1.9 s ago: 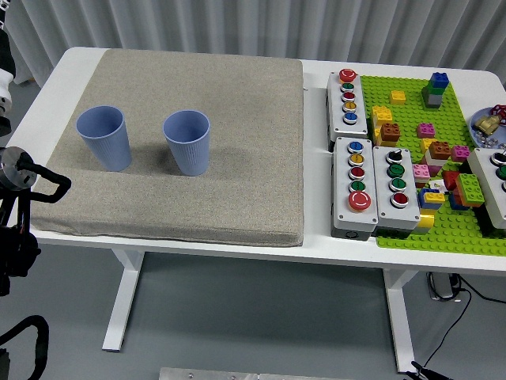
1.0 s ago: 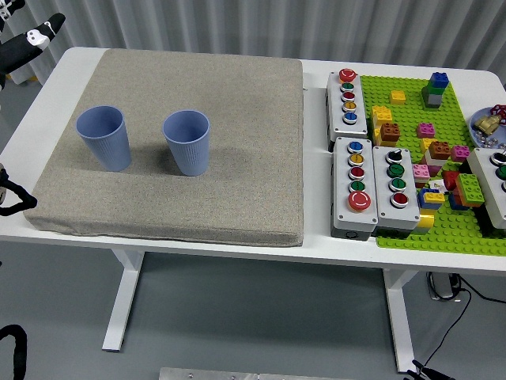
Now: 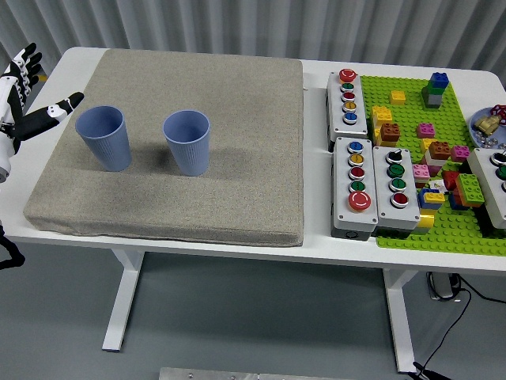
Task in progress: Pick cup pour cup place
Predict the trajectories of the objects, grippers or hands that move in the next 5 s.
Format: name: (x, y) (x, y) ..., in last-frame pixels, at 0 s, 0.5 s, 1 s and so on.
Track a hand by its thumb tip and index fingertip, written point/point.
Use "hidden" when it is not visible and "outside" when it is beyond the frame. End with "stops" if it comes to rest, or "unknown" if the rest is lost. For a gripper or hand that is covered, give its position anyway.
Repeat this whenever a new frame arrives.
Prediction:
left robot hand: (81, 96)/(34, 45) (86, 129)/(44, 87) (98, 148)/(60, 112) (109, 152)/(72, 119) (119, 150)/(82, 122) (123, 146)/(87, 125) (128, 145)/(95, 125) stops
right robot hand: (414, 363)/(409, 374) (413, 363)/(407, 373) (412, 362)/(406, 372) (411, 361)/(406, 370) (411, 359)/(405, 369) (411, 358)/(405, 368) (410, 357)/(404, 368) stops

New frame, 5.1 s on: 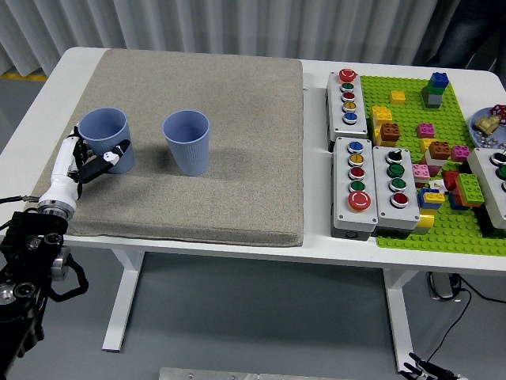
blue ribbed plastic cup: (107, 139) (107, 140) (107, 140) (105, 142) (105, 142) (105, 144) (101, 142) (99, 135) (94, 113) (104, 91) (134, 93)
left robot hand: (128, 142)/(94, 122) (127, 139)/(93, 119) (125, 136)/(89, 108) (123, 137)/(89, 111) (124, 139)/(92, 119) (124, 140)/(91, 122) (120, 139)/(86, 121) (119, 133)/(83, 114) (117, 117)/(78, 89) (129, 106)/(92, 59) (155, 118)/(139, 59)

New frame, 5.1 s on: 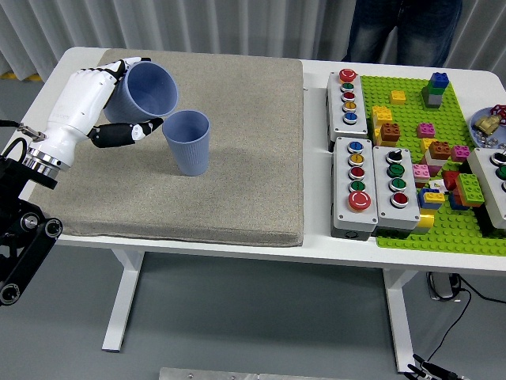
blue ribbed plastic cup: (140, 93) (141, 94) (144, 97) (147, 95) (148, 93) (148, 90) stops
left robot hand: (161, 120)/(149, 59) (160, 120)/(152, 62) (160, 124)/(156, 66) (163, 123)/(160, 65) (163, 121)/(163, 63) (162, 117)/(165, 60) stops

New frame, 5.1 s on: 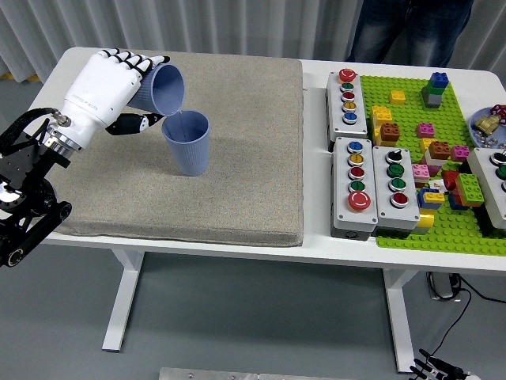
blue ribbed plastic cup: (151, 88) (151, 88) (150, 87) (149, 88) (150, 90) (152, 92) stops
left robot hand: (162, 116)/(168, 59) (161, 115)/(168, 58) (161, 115)/(167, 57) (160, 116)/(166, 59) (161, 117)/(167, 61) (162, 119)/(169, 64) (164, 120)/(171, 64) (165, 121)/(173, 64) (165, 124)/(174, 68) (166, 125)/(174, 69) (165, 122)/(172, 66)

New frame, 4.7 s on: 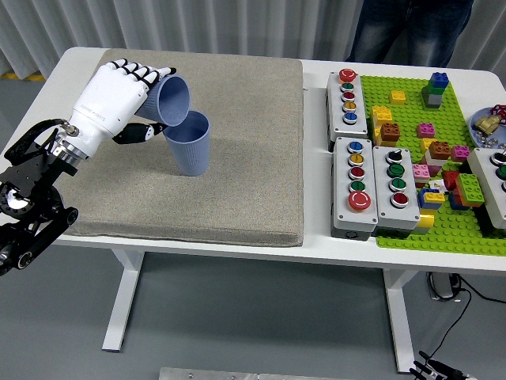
blue ribbed plastic cup: (157, 98) (153, 92) (126, 74) (110, 82) (111, 121) (114, 137) (117, 140) (111, 143) (114, 148) (119, 150) (123, 150)
left robot hand: (166, 126)/(175, 70) (164, 120)/(170, 63) (145, 94)/(129, 41) (133, 94)/(102, 51) (134, 123)/(97, 98) (137, 136)/(101, 114) (139, 140)/(103, 118) (132, 142)/(94, 121) (136, 149)/(100, 127) (141, 151)/(106, 131) (146, 152)/(111, 131)

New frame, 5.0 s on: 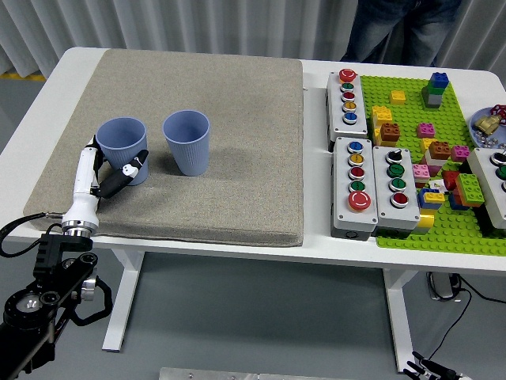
left robot hand: (146, 152)/(111, 131) (145, 150)/(108, 118) (141, 154)/(104, 120) (133, 162)/(95, 128) (111, 156)/(68, 121) (62, 113)/(15, 80) (25, 38)/(66, 30) outside outside outside outside

